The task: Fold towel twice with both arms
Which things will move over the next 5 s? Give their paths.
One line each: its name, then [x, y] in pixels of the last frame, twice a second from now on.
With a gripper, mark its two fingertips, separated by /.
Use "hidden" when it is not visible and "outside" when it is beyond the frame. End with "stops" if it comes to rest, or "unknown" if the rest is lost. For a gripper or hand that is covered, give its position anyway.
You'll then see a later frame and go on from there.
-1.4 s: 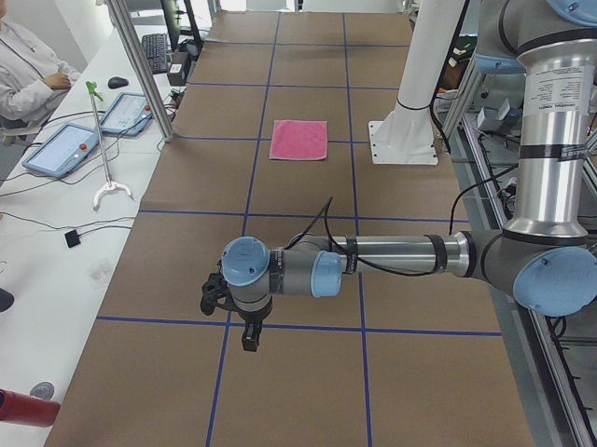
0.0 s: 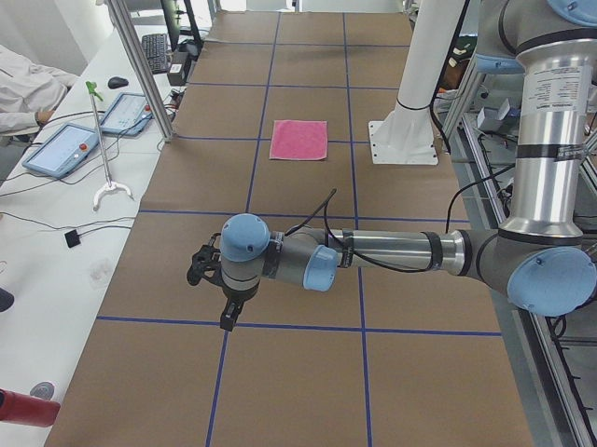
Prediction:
robot's left gripper: [233, 324]/[246, 291] [213, 302]/[232, 273] [210, 273]/[231, 248] [225, 227]/[238, 202] [253, 184]/[258, 160] [284, 164]/[284, 141] [305, 158]/[303, 136] [317, 158]/[312, 137] [322, 155]/[316, 139] [324, 160]/[318, 146] [324, 158]/[321, 150]
robot's right gripper: [296, 8]/outside [291, 7]/outside [286, 8]/outside [278, 23]/[278, 16] [276, 35]/[279, 32] [285, 54]/[290, 52] [299, 76]/[306, 74] [307, 84]/[315, 85] [309, 86]/[318, 88] stops

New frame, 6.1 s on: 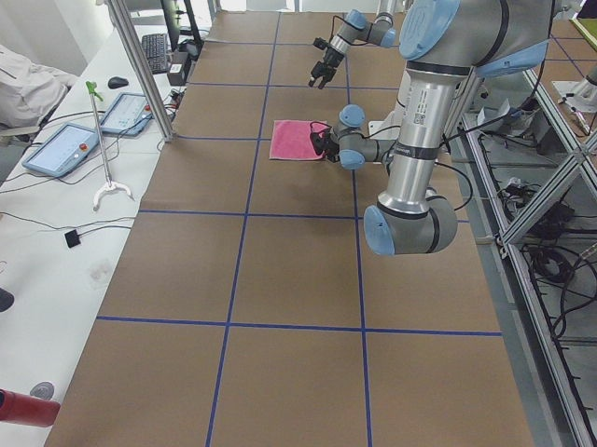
robot's right gripper: [311, 88]/[320, 90] [317, 104]/[326, 104] [319, 119]/[329, 118] [320, 121]/[329, 120] [321, 122]/[327, 121] stops

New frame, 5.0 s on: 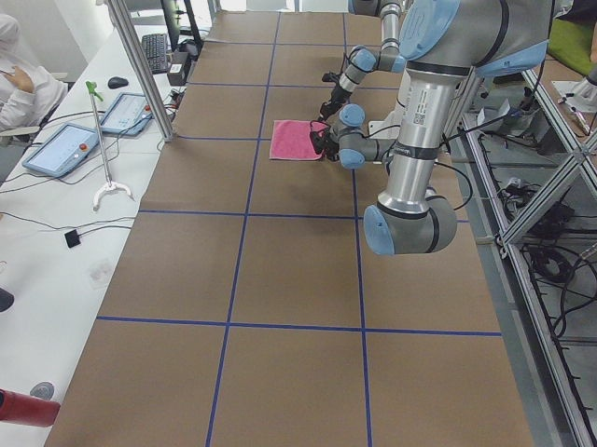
robot's left gripper: [324, 155]/[324, 155] [324, 155]/[324, 155] [324, 154]/[324, 154] [324, 150]/[324, 150] [326, 139]/[326, 139] [320, 139]/[320, 139] [308, 141]/[308, 141] [299, 143]/[299, 143] [296, 146]/[296, 145] [290, 146]/[290, 146] [288, 147]/[288, 147]
robot's right gripper: [320, 122]/[324, 122] [321, 122]/[322, 122] [320, 120]/[320, 120] [319, 116]/[319, 116] [324, 103]/[324, 103] [322, 100]/[322, 100] [311, 105]/[311, 105] [307, 107]/[307, 107] [306, 109]/[306, 109] stops

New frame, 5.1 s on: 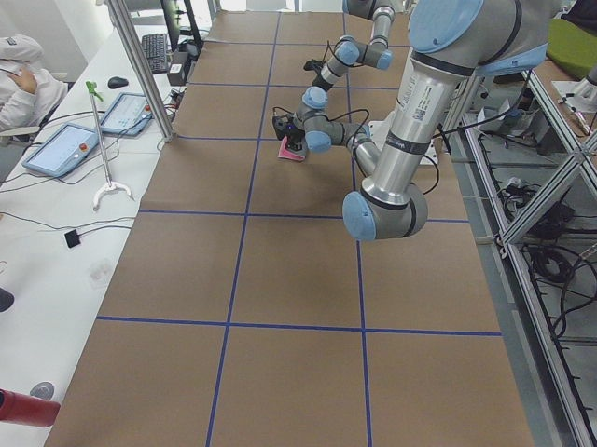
robot's left gripper: [287, 147]/[287, 147] [284, 149]/[284, 149] [283, 151]/[283, 150] [284, 154]/[280, 141] [284, 150]/[281, 130] [286, 150]/[284, 129] [290, 164]/[290, 144] [301, 165]/[298, 146] [305, 161]/[302, 149] stops
robot's right gripper: [302, 110]/[302, 110] [300, 110]/[300, 110] [295, 112]/[295, 112] [286, 108]/[292, 106] [277, 95]/[286, 89] [268, 74]/[274, 66] [269, 64]/[268, 54] stops

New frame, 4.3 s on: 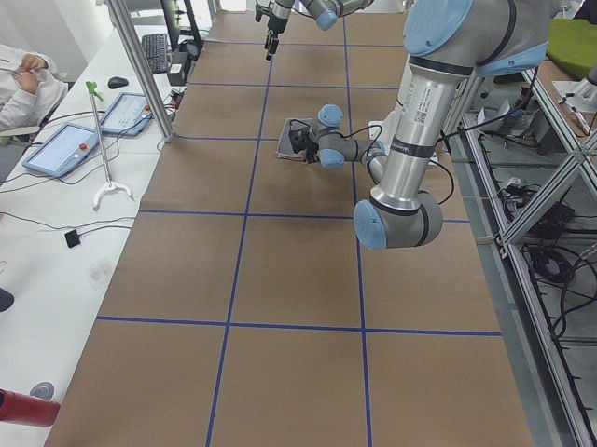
robot's left gripper: [305, 161]/[302, 150] [305, 162]/[301, 152] [303, 161]/[300, 152] [303, 161]/[299, 152] [302, 162]/[299, 155] [301, 161]/[300, 156] [301, 158]/[300, 157] [299, 156]/[299, 155] [299, 160]/[298, 159] [301, 156]/[301, 156] [299, 144]/[298, 144]

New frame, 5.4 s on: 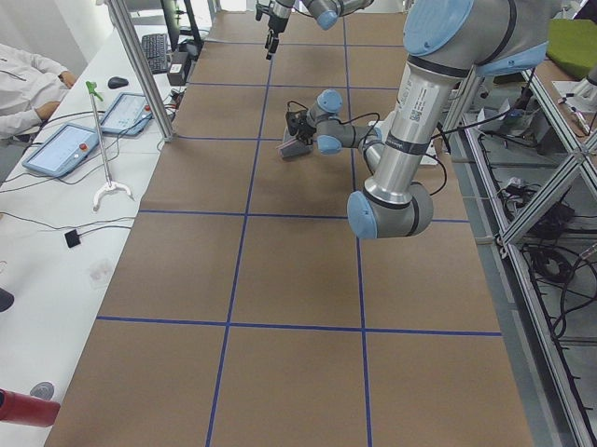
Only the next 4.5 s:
pink and grey towel: [296, 142] [297, 140] [298, 137] [298, 135] [297, 132] [297, 131] stops
robot's left gripper: [298, 138]/[298, 137] [302, 130]/[302, 130] [303, 126]/[303, 125] [300, 120]/[300, 120] [299, 116]/[299, 116] [298, 115]/[298, 115] stops

